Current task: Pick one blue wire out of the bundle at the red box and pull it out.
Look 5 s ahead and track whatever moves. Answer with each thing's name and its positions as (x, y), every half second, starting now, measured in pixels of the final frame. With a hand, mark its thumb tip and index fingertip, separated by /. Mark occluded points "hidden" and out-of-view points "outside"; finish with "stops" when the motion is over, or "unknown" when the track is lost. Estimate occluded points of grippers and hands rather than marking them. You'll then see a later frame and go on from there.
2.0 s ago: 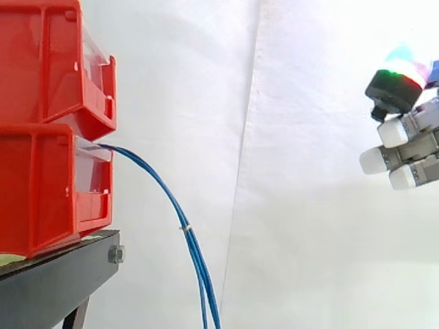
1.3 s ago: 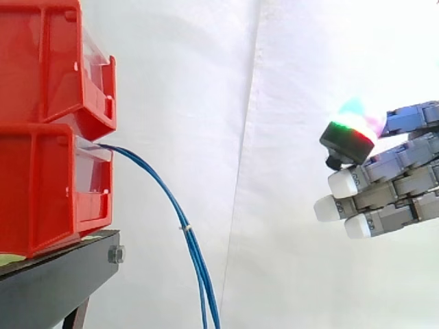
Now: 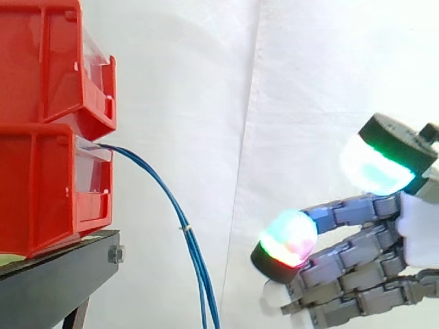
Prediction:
blue wire: (181, 215) (181, 215) (181, 215) (183, 215) (189, 215) (194, 215) stops
blue wire: (183, 215) (183, 215) (183, 215) (185, 215) (191, 215) (196, 215) stops
blue wire: (180, 217) (180, 217) (180, 217) (182, 216) (188, 216) (192, 217) stops
five-fingered robot hand: (364, 171)/(287, 232) (261, 219)/(193, 274) (230, 218)/(168, 266) (220, 212)/(166, 252) (212, 204)/(169, 237) (208, 204)/(174, 233) (206, 206)/(178, 237) (210, 217)/(182, 247) (213, 221)/(185, 252) (215, 219)/(186, 252) (220, 226)/(192, 254)

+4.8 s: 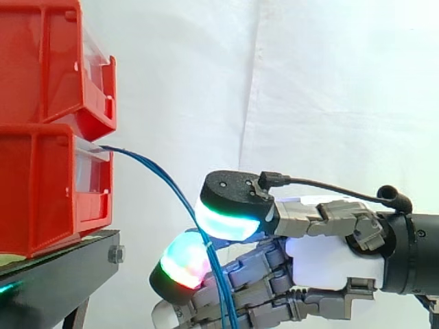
blue wire: (193, 215) (200, 215) (208, 213) (219, 210) (225, 211) (231, 213) (235, 213) (235, 211) (196, 214) (181, 216) (182, 216)
blue wire: (194, 214) (201, 214) (210, 212) (221, 208) (227, 209) (233, 211) (237, 211) (238, 209) (199, 213) (184, 215) (184, 215)
blue wire: (191, 216) (198, 216) (206, 214) (217, 211) (223, 213) (229, 214) (233, 215) (231, 214) (194, 215) (179, 217) (179, 217)
five-fingered robot hand: (215, 222)/(187, 252) (226, 233)/(199, 257) (237, 238)/(211, 257) (244, 227)/(221, 243) (248, 223)/(228, 239) (248, 217)/(231, 236) (246, 208)/(232, 230) (257, 211)/(235, 218) (261, 212)/(239, 215) (240, 209)/(226, 244) (227, 234)/(205, 275)

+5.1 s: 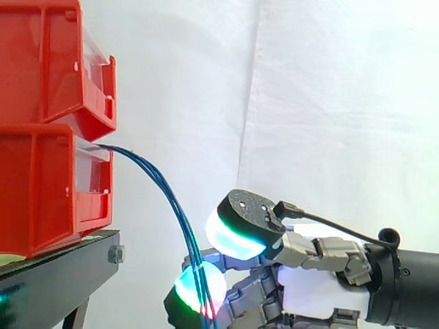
blue wire: (182, 216) (182, 216) (183, 216) (183, 216) (187, 214) (205, 212) (228, 206) (248, 197) (268, 187) (269, 187) (273, 186)
blue wire: (185, 215) (185, 215) (186, 215) (185, 215) (190, 213) (208, 211) (231, 205) (251, 196) (271, 186) (272, 186) (276, 184)
blue wire: (180, 217) (180, 217) (181, 217) (180, 217) (184, 215) (202, 214) (224, 208) (242, 198) (261, 188) (260, 186) (267, 186)
five-fingered robot hand: (225, 239)/(200, 281) (217, 264)/(185, 296) (215, 270)/(183, 297) (199, 256)/(177, 275) (198, 242)/(180, 258) (213, 225)/(199, 243) (228, 206)/(217, 227) (240, 186)/(230, 211) (252, 167)/(244, 195) (249, 164)/(242, 193) (248, 161)/(244, 191)

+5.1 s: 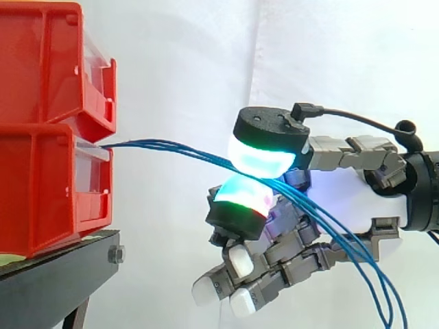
blue wire: (274, 185) (273, 184) (272, 184) (256, 191) (241, 196) (227, 200) (222, 199) (222, 199) (219, 199) (216, 199) (212, 198)
blue wire: (278, 184) (276, 183) (274, 183) (258, 190) (242, 196) (229, 200) (224, 199) (224, 199) (221, 199) (218, 199) (214, 197)
blue wire: (270, 186) (267, 184) (263, 184) (197, 207) (167, 217) (164, 218) stops
five-fingered robot hand: (248, 160)/(245, 190) (248, 160)/(245, 189) (249, 160)/(239, 188) (244, 164)/(237, 190) (240, 166)/(232, 201) (237, 170)/(226, 214) (230, 191)/(218, 217) (229, 214)/(217, 224) (223, 221)/(211, 229) (217, 228)/(205, 234) (208, 221)/(199, 219)

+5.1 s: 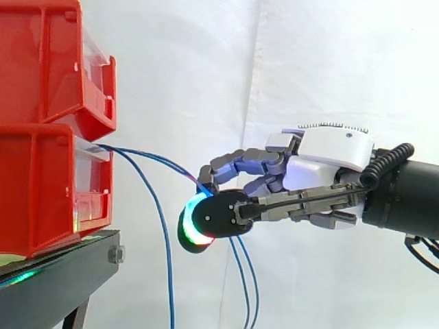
blue wire: (211, 197) (236, 175) (259, 172) (261, 165) (263, 158) (265, 155) (265, 154) (266, 155) (267, 154) (267, 152) (274, 155)
blue wire: (213, 196) (237, 173) (263, 172) (264, 166) (268, 159) (269, 157) (268, 155) (273, 157) (272, 155) (270, 153) (276, 155)
five-fingered robot hand: (206, 219)/(198, 215) (210, 170)/(199, 175) (237, 161)/(226, 171) (240, 149)/(229, 164) (240, 131)/(228, 156) (238, 123)/(229, 155) (237, 131)/(230, 155) (240, 135)/(231, 154) (239, 127)/(231, 154) (236, 126)/(232, 154) (240, 136)/(232, 152)

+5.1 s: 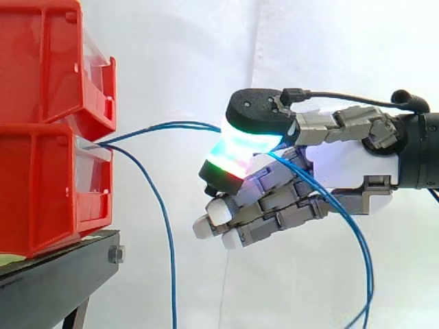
blue wire: (276, 156) (273, 152) (270, 151) (269, 151) (269, 152) (271, 154) (271, 154) (272, 150) (275, 147) (268, 143) (268, 142)
blue wire: (278, 156) (277, 154) (278, 155) (275, 153) (273, 152) (274, 154) (275, 156) (277, 153) (278, 148) (259, 160) (196, 209)
five-fingered robot hand: (241, 138)/(233, 152) (237, 116)/(233, 149) (236, 121)/(233, 149) (238, 124)/(234, 149) (240, 130)/(234, 150) (246, 146)/(233, 151) (246, 145)/(231, 150) (237, 117)/(235, 149) stops

